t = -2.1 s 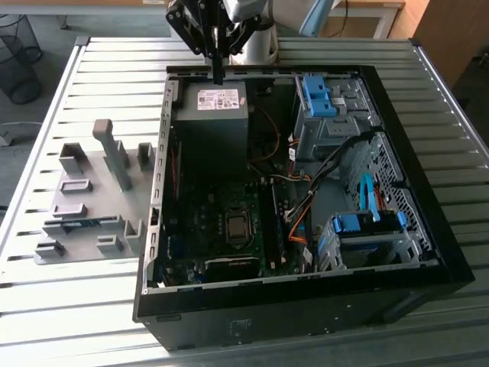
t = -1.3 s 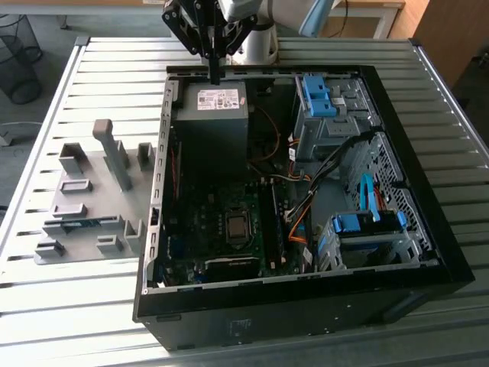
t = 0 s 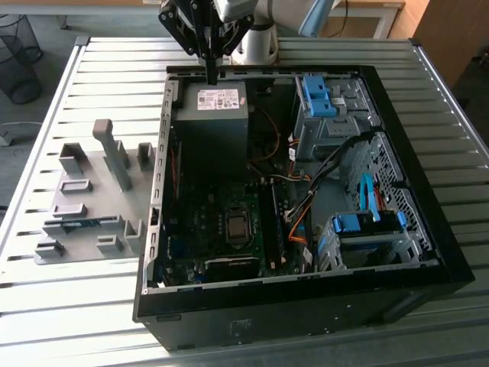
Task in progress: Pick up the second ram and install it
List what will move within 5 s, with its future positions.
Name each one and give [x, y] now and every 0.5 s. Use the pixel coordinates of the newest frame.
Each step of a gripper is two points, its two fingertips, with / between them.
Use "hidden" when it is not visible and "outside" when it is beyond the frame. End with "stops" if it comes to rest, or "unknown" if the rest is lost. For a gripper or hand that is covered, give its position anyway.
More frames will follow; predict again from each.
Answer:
black two-finger robot gripper: [209, 84]/[214, 84] [208, 84]/[213, 84] [207, 84]/[211, 84] [206, 84]/[210, 84] [205, 84]/[209, 84] [204, 84]/[208, 84] [202, 84]/[207, 84] [201, 85]/[206, 85] stops

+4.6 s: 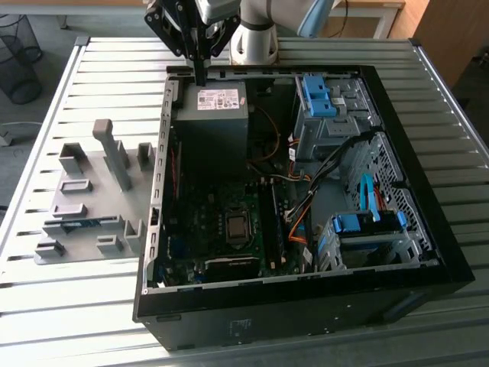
black two-finger robot gripper: [198, 85]/[202, 85] [197, 85]/[201, 85] [196, 85]/[200, 85] [194, 85]/[199, 85] [193, 86]/[198, 86] [191, 86]/[196, 86] [190, 86]/[194, 86] [189, 86]/[193, 87] stops

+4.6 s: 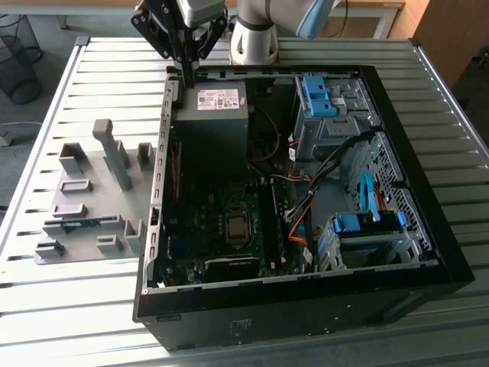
black two-finger robot gripper: [186, 87]/[191, 87] [185, 87]/[190, 88] [184, 87]/[189, 88] [183, 88]/[188, 89] [183, 88]/[187, 89] [182, 89]/[186, 89] [181, 89]/[185, 89] [179, 89]/[184, 90] stops

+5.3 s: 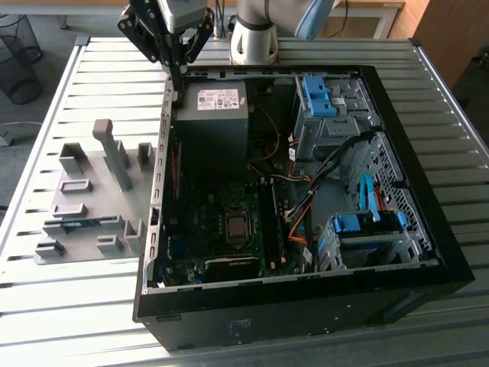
black two-finger robot gripper: [176, 90]/[180, 91] [175, 91]/[179, 91] [174, 91]/[178, 91] [173, 91]/[178, 92] [172, 91]/[177, 92] [170, 92]/[174, 93] [167, 93]/[171, 93] [165, 93]/[170, 93] [163, 93]/[168, 93] [162, 93]/[166, 94] [159, 94]/[164, 95]

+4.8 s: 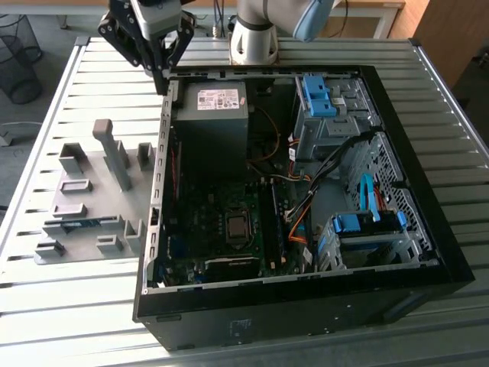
black two-finger robot gripper: [160, 94]/[164, 95] [158, 94]/[163, 95] [156, 95]/[161, 96] [155, 95]/[160, 96] [154, 96]/[159, 96] [153, 96]/[157, 96] [151, 96]/[156, 97] [150, 96]/[154, 97] [148, 97]/[153, 98] stops

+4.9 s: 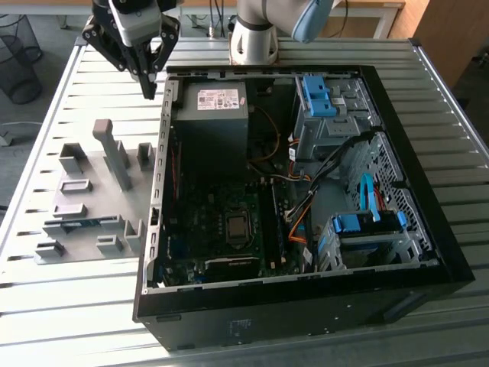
black two-finger robot gripper: [147, 98]/[151, 99] [144, 98]/[149, 99] [141, 99]/[146, 100] [139, 99]/[143, 100] [136, 100]/[140, 100] [133, 100]/[137, 101] [130, 100]/[135, 101] [127, 101]/[132, 101] [124, 101]/[129, 102] [121, 101]/[125, 102] [118, 102]/[122, 102]

